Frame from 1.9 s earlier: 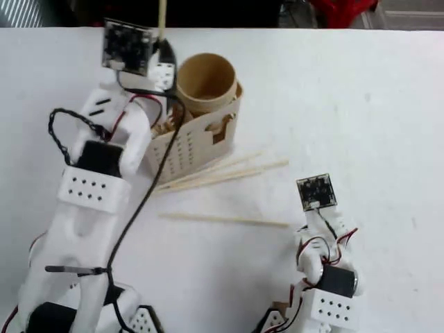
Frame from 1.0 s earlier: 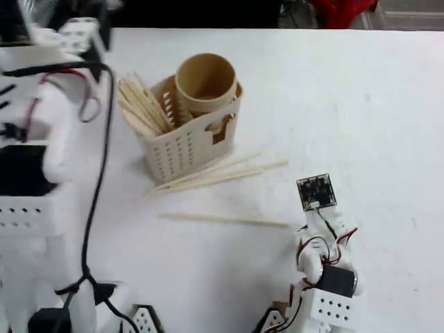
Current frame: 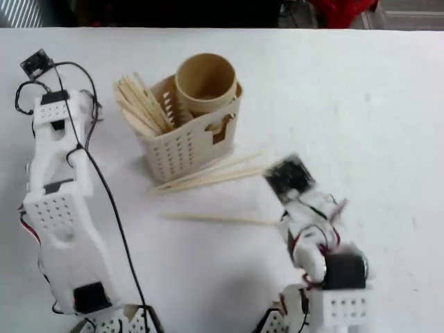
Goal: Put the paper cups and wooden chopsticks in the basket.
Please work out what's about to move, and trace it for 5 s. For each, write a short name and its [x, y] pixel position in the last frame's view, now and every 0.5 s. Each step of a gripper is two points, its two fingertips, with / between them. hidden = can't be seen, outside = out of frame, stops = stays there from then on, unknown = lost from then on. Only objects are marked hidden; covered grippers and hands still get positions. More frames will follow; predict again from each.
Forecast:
wooden chopstick: [223, 220] [223, 220] [223, 219] [223, 213] [206, 173] [148, 84] [146, 56] [155, 110] stops
right gripper: [284, 215]/[293, 208] [222, 228]/[226, 211] [218, 225]/[220, 212] [217, 214]/[219, 208] [200, 175]/[205, 168] [138, 76]/[146, 70] [135, 48]/[144, 43] [155, 85]/[176, 72] [192, 172]/[201, 154] [219, 196]/[223, 179] [228, 184]/[233, 170]

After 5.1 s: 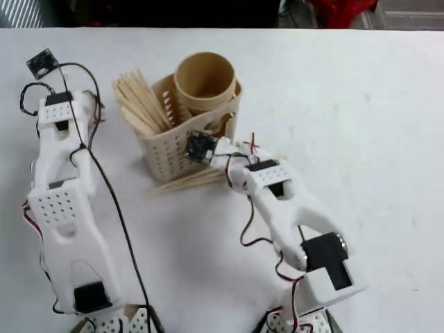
beige plastic basket: [188, 129] [189, 130] [189, 130] [189, 130] [189, 131] [188, 131] [187, 135] [185, 139] stops
wooden chopstick: [207, 171] [207, 172] [207, 173] [207, 173] [208, 178] [209, 185] [209, 194] [208, 200] stops
wooden chopstick: [228, 175] [228, 175] [228, 175] [228, 175] [228, 181] [228, 188] [228, 197] [228, 206] stops
wooden chopstick: [204, 182] [204, 185] [206, 192] [206, 194] [206, 195] [206, 196] [206, 200] [206, 204] stops
right gripper: [230, 182]/[234, 169] [230, 179]/[234, 169] [245, 180]/[249, 170] [271, 159]/[280, 155] [267, 160]/[277, 157] [256, 169]/[266, 165] [252, 180]/[261, 175] [264, 188]/[273, 184] [266, 193]/[276, 188] [242, 210]/[248, 198] [225, 216]/[229, 202]

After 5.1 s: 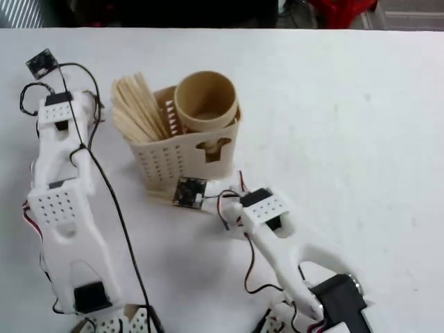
wooden chopstick: [208, 200] [208, 200] [210, 198] [210, 198] [210, 198] [211, 198] [211, 194] [180, 139] [141, 73] [147, 89] [154, 106]
wooden chopstick: [228, 206] [228, 205] [264, 200] [268, 201] stops
right gripper: [223, 216]/[226, 202] [223, 207]/[225, 200] [262, 203]/[263, 197] [248, 215]/[250, 202] [229, 214]/[230, 199] [221, 205]/[223, 197] [213, 197]/[215, 192] [172, 136]/[178, 129] [142, 76]/[151, 67] [180, 122]/[190, 111] [219, 169]/[229, 155]

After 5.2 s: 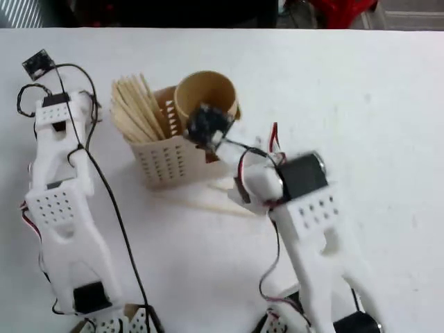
wooden chopstick: [269, 201] [269, 201] [271, 202] [270, 202] [249, 183] [166, 91] [143, 92] [147, 117] stops
right gripper: [234, 187]/[244, 173] [256, 202]/[264, 188] [261, 203]/[265, 194] [260, 201]/[263, 196] [237, 180]/[242, 174] [151, 79]/[161, 73] [121, 40]/[142, 30] [137, 76]/[160, 62] [162, 136]/[178, 121] [187, 195]/[195, 180] [197, 217]/[201, 207]

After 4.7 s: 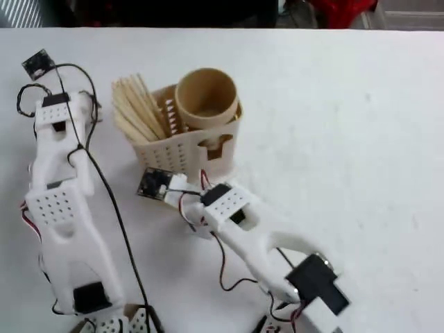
wooden chopstick: [205, 212] [205, 213] hidden hidden hidden [105, 60] [121, 80] [137, 99] [149, 115] stops
left gripper: [74, 106]/[89, 98] [74, 106]/[89, 98] [74, 106]/[89, 98] [74, 106]/[89, 98] [74, 106]/[89, 98] [74, 106]/[89, 98] [72, 104]/[87, 96] [70, 102]/[85, 94] [60, 97]/[76, 89] [29, 85]/[47, 76] [23, 83]/[41, 74]
right gripper: [197, 219]/[202, 204] [198, 216]/[200, 209] [199, 216]/[202, 210] [169, 170]/[174, 163] [131, 112]/[137, 106] [93, 55]/[101, 48] [134, 82]/[145, 74] [174, 110]/[188, 100] [214, 139]/[231, 129] [246, 175]/[264, 166] [254, 199]/[268, 191]

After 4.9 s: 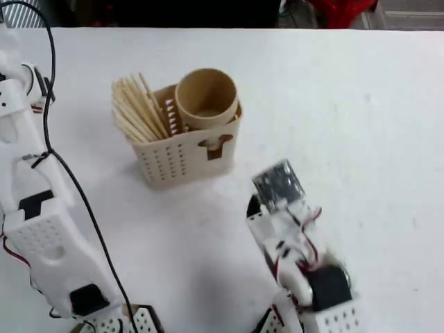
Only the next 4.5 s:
left gripper: [28, 86]/[46, 78] [4, 69]/[23, 60] [8, 90]/[29, 82] [51, 142]/[74, 136] [64, 153]/[85, 147] [95, 178]/[113, 174] [126, 203]/[141, 201] [128, 200]/[146, 198] [132, 207]/[147, 206] [133, 210]/[147, 208]
right gripper: [254, 195]/[269, 187] [253, 214]/[264, 208] [278, 212]/[288, 210] [277, 221]/[287, 218] stops

